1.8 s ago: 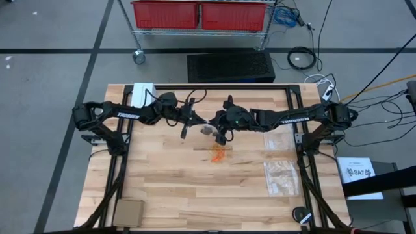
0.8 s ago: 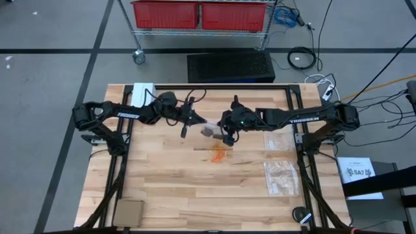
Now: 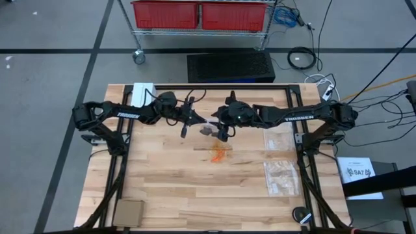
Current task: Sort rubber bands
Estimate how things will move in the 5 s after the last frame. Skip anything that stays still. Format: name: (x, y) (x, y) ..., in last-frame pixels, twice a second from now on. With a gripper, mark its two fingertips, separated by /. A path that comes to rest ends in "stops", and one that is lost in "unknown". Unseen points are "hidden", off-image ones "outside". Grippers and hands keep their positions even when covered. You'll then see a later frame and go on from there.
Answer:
clear bag with dark rubber bands: (211, 128) (211, 128) (211, 128) (212, 128) (213, 127) (213, 126) (213, 125) (211, 119) (209, 116) (206, 115) (203, 115)
robot's left gripper: (206, 122)/(206, 122) (206, 122)/(206, 122) (206, 121)/(206, 121) (207, 121)/(207, 121) (207, 120)/(207, 120) (207, 120)/(207, 120) (207, 117)/(206, 118) (196, 105)/(197, 108) (200, 116)/(200, 119) (199, 118)/(199, 118) (188, 111)/(188, 111)
robot's right gripper: (210, 122)/(212, 116) (210, 123)/(211, 119) (212, 122)/(212, 122) (219, 123)/(219, 123) (230, 126)/(231, 125) (237, 127)/(237, 127) (236, 129)/(238, 121) (237, 129)/(239, 121) (236, 127)/(238, 123) (240, 126)/(240, 126) (238, 130)/(238, 130)

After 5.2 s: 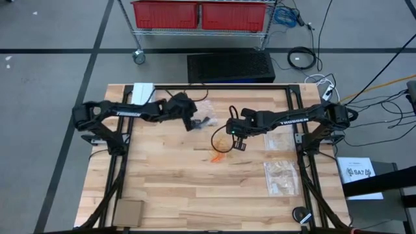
clear bag with dark rubber bands: (202, 115) (202, 115) (195, 121) (185, 121) (183, 121) (180, 121) (179, 121) (179, 118) (181, 115) stops
robot's left gripper: (197, 111)/(197, 111) (202, 117)/(202, 117) (195, 124)/(195, 124) (186, 116)/(186, 116) (206, 122)/(206, 122) (196, 132)/(196, 132) (199, 130)/(199, 130) (174, 135)/(174, 135) (166, 123)/(166, 123) (196, 124)/(196, 124) (200, 116)/(200, 116)
robot's right gripper: (238, 131)/(238, 131) (238, 135)/(238, 135) (238, 136)/(238, 136) stops

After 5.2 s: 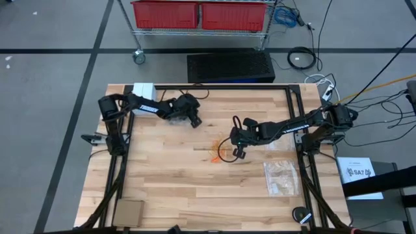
clear zip bag: (280, 137) (280, 137) (280, 137) (278, 137) (263, 136) (233, 133) (223, 132) (220, 133) (218, 134) stops
robot's left gripper: (197, 112)/(197, 112) (197, 103)/(197, 103) (200, 104)/(200, 104) (199, 105)/(200, 105) (201, 106)/(201, 107) (206, 118)/(206, 119) (209, 121)/(208, 128) (211, 123)/(209, 130) (211, 129)/(210, 132) stops
robot's right gripper: (236, 138)/(236, 138) (243, 134)/(243, 134) (264, 135)/(266, 133) (265, 135)/(269, 134) (255, 133)/(255, 133) (235, 131)/(235, 131) (230, 132)/(230, 132) (227, 134)/(227, 134) (226, 136)/(226, 136) (221, 137)/(222, 135) (211, 132)/(213, 127)

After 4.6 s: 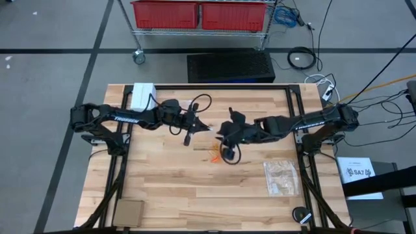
robot's right gripper: (216, 136)/(217, 133) (211, 130)/(212, 125) (212, 129)/(212, 128) (221, 134)/(221, 134) (221, 131)/(223, 129) (218, 127)/(220, 122) (216, 129)/(218, 125) (218, 130)/(219, 129) (226, 135)/(226, 134) (234, 139)/(234, 138) (240, 142)/(240, 141)

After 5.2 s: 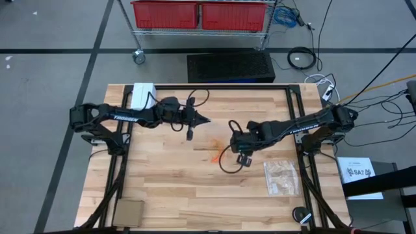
robot's left gripper: (210, 122)/(210, 122) (210, 123)/(210, 123) (210, 124)/(210, 124) (210, 124)/(210, 124) (210, 129)/(210, 129) (210, 130)/(210, 130) (209, 130)/(209, 130) (209, 130)/(209, 130) (208, 125)/(208, 125) stops
robot's right gripper: (242, 147)/(243, 143) (232, 136)/(233, 133) (221, 126)/(221, 126) (219, 128)/(219, 128) (225, 132)/(225, 132) (219, 130)/(219, 130) (216, 133)/(216, 131) (213, 133)/(216, 126) (221, 141)/(224, 133) (226, 156)/(228, 149) (224, 150)/(226, 144)

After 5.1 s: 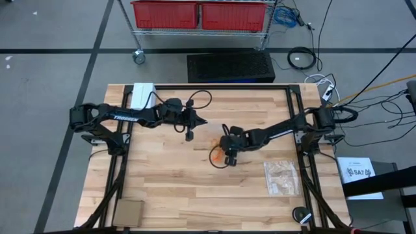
orange rubber band: (218, 153) (218, 151) (218, 149) (218, 147) hidden hidden hidden (218, 147) (219, 141) (220, 130) (221, 124)
robot's right gripper: (224, 150)/(225, 146) (224, 149)/(224, 149) (224, 143)/(224, 143) (227, 142)/(227, 142) (231, 145)/(231, 145) (215, 149)/(215, 149) (209, 148)/(209, 148) (223, 146)/(223, 146) (223, 135)/(223, 135) (226, 121)/(226, 121) (226, 120)/(226, 120)

